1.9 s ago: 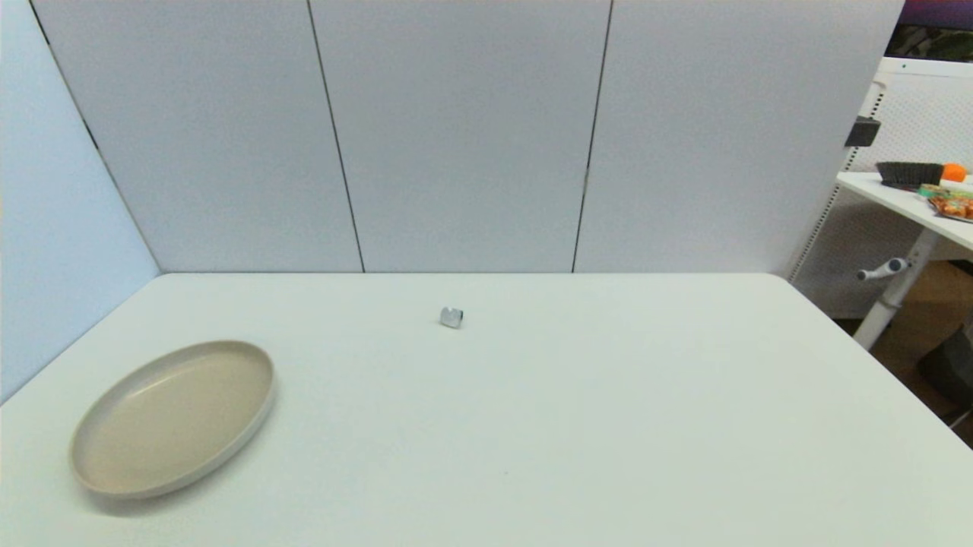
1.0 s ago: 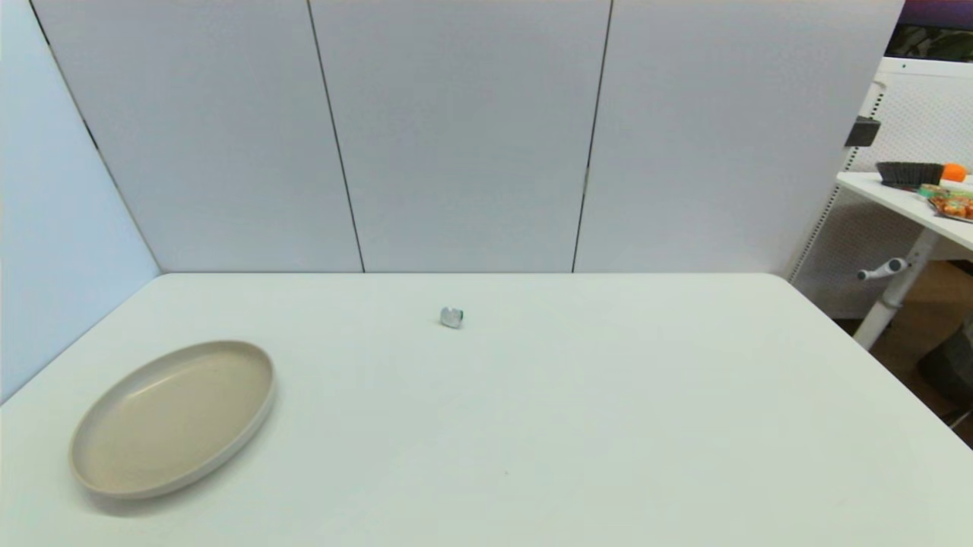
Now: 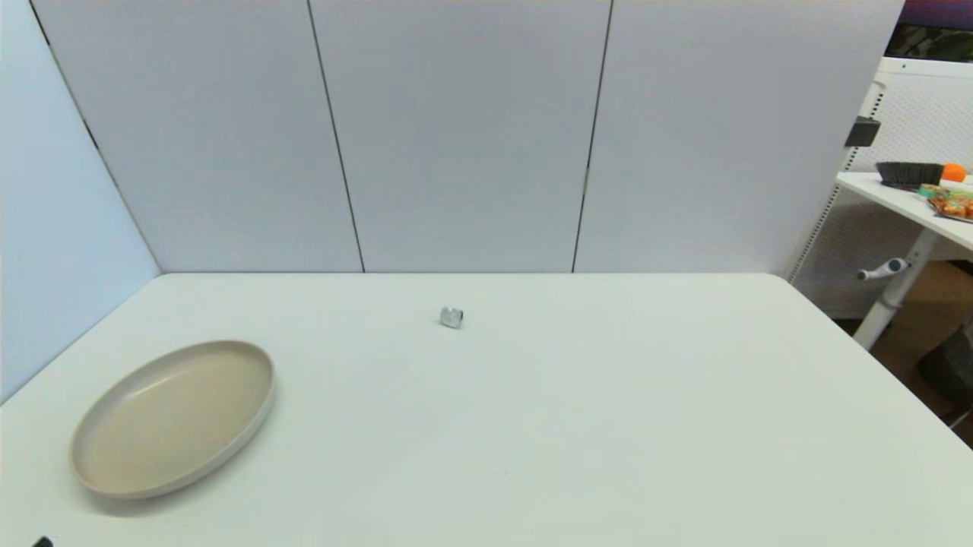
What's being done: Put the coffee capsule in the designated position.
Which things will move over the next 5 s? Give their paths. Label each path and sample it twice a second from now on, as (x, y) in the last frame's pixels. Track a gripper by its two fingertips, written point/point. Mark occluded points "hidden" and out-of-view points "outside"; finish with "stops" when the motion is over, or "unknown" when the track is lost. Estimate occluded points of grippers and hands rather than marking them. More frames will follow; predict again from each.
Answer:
robot's left gripper: outside/(39, 545) outside/(25, 254) (171, 130)/(263, 140) (342, 112)/(411, 122) (418, 188)/(475, 201) (428, 253)/(479, 270) (422, 283)/(472, 302) (416, 296)/(467, 316) (417, 300)/(467, 320) stops

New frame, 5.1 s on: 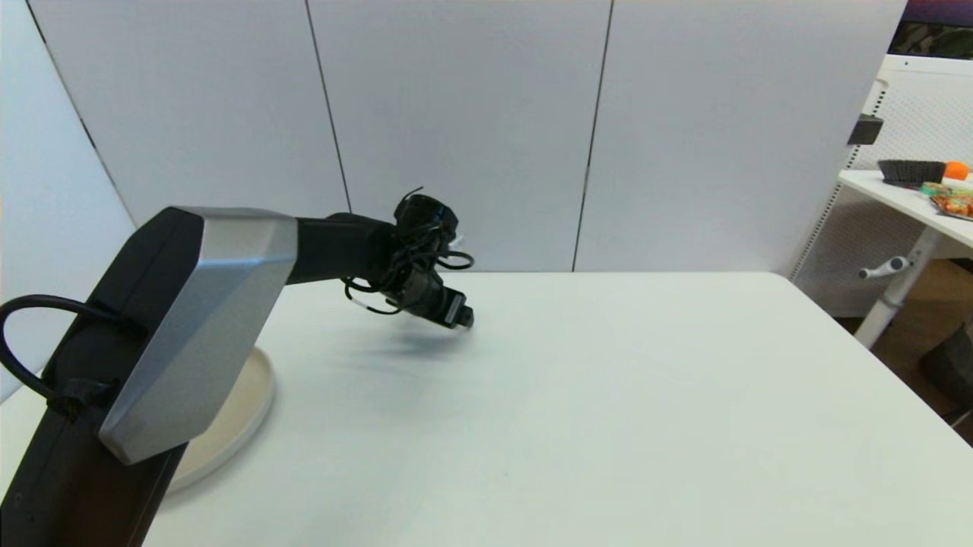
robot's left gripper: (417, 305)/(466, 326) (419, 301)/(469, 322) (420, 302)/(469, 323) (420, 302)/(469, 323) (426, 306)/(462, 321) (437, 310)/(451, 316) (435, 301)/(450, 307) (397, 251)/(415, 257) (280, 256)/(303, 265) (238, 370)/(261, 381) (288, 396)/(308, 405)

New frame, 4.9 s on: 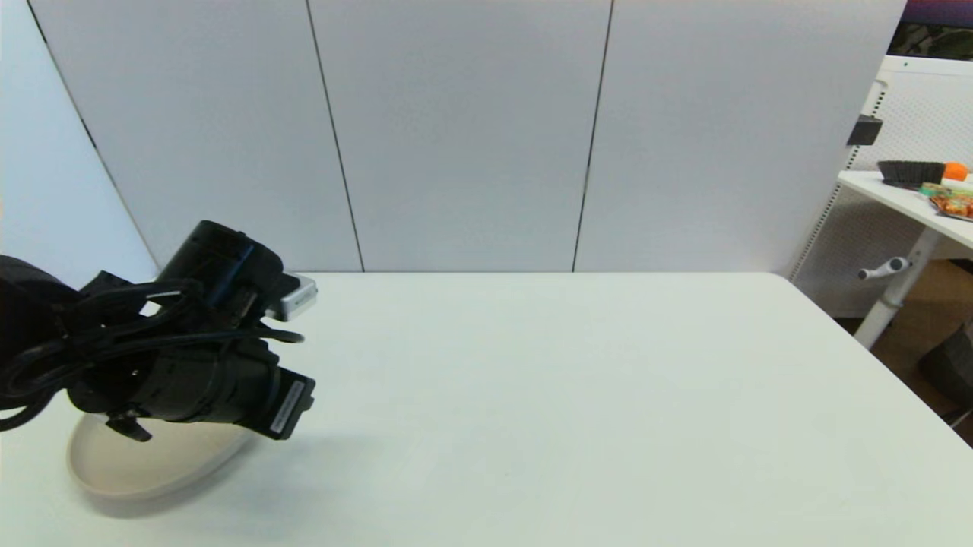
robot's left gripper: (282, 395)/(303, 405) (302, 412)/(322, 422) (304, 407)/(339, 425) (310, 350)/(366, 373) (210, 208)/(299, 234) outside/(6, 169) outside outside outside stops

